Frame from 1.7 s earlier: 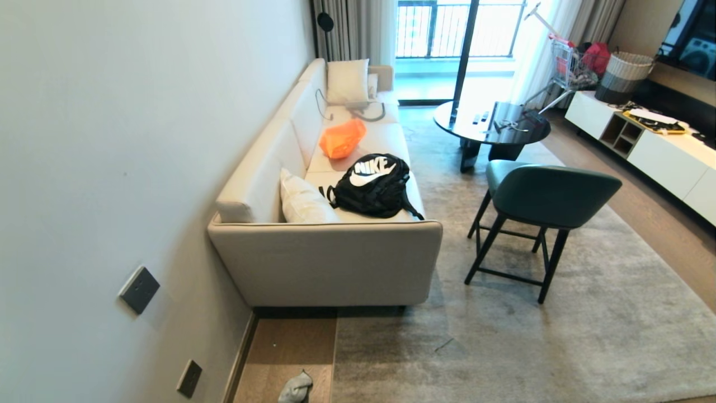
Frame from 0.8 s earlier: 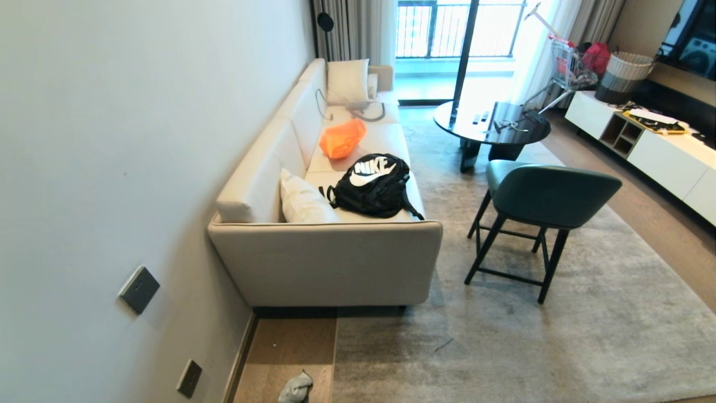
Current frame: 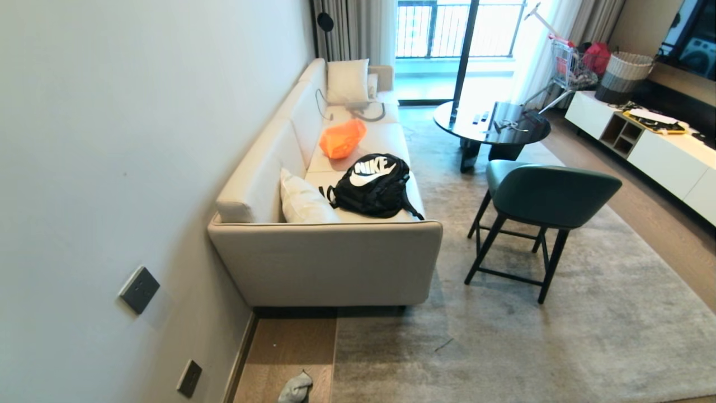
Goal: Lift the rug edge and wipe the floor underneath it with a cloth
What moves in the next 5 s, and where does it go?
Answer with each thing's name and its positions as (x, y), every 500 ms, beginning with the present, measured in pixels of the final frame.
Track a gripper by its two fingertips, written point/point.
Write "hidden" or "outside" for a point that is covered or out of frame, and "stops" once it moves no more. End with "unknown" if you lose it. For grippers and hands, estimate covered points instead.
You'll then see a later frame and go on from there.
gray cloth: (295, 391) (295, 391) (295, 391) (295, 390) (293, 386) (292, 382) (289, 378) (285, 371) (281, 363) (278, 357) (277, 356)

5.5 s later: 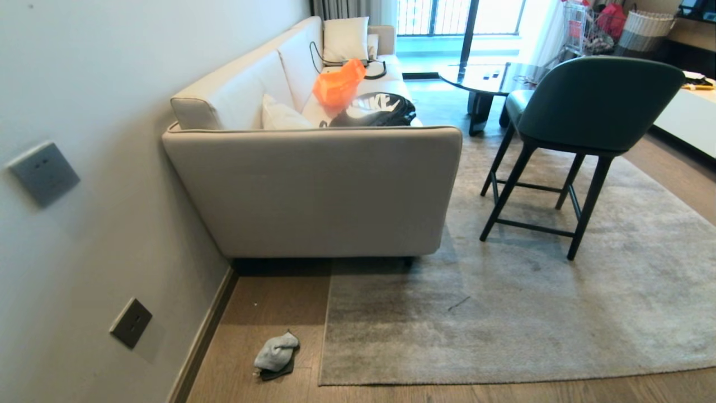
gray cloth: (276, 355) (276, 355) (276, 355) (276, 352) (276, 349) (276, 345) (275, 328) (273, 312) (269, 297) (265, 281) (260, 267)

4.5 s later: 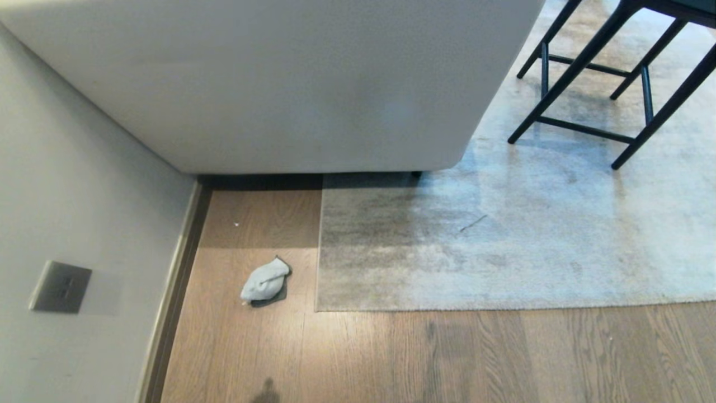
gray cloth: (265, 282) (260, 268) (255, 254) (247, 240) (238, 228) (226, 217) (212, 206) (199, 195) stops

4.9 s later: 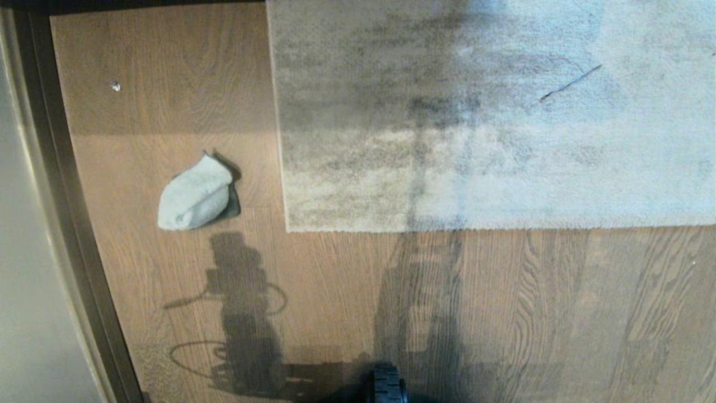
robot's left gripper: outside outside outside outside (19, 321)/(22, 321) (86, 237)/(88, 237) (109, 202)/(145, 202) (116, 207)/(173, 207) (135, 212)/(196, 215) (146, 203)/(207, 207) (148, 207)/(210, 210)

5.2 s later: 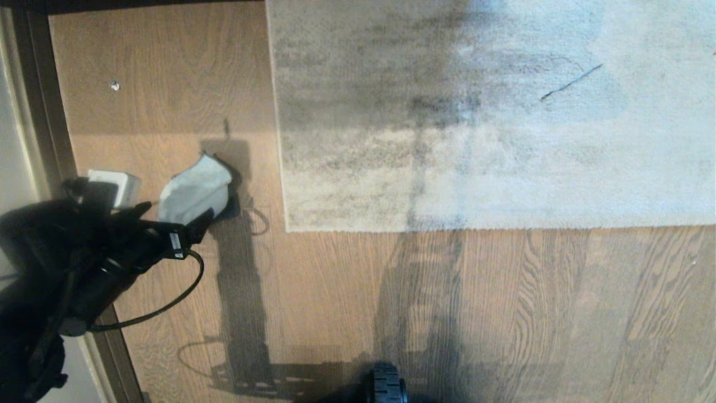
gray cloth: (198, 195) (198, 198) (197, 201) (191, 204) (179, 201) (164, 210) (154, 222) (143, 237) (132, 265) (118, 306) (102, 344)
robot's left gripper: (149, 209)/(210, 212) (168, 204)/(196, 205) (175, 210)/(178, 211) (164, 215)/(167, 216) (148, 212)/(151, 212) (129, 222)/(133, 222) (115, 223)/(118, 223) (102, 252)/(106, 252) (84, 279)/(88, 279) (63, 324)/(68, 325) (41, 379)/(45, 379)

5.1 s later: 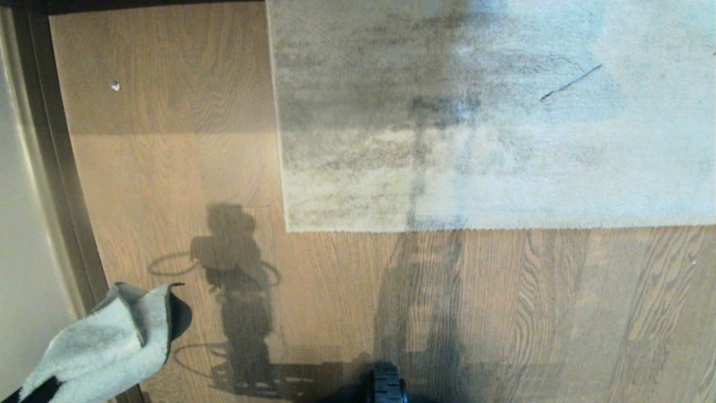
gray cloth: (100, 349) (91, 366) (102, 369) (106, 369) stops
robot's left gripper: (37, 386)/(42, 386) outside outside outside stops
robot's right gripper: outside outside outside outside outside outside outside (697, 329)/(699, 328) (550, 364)/(550, 362) (433, 328)/(434, 328) (394, 307)/(395, 308)

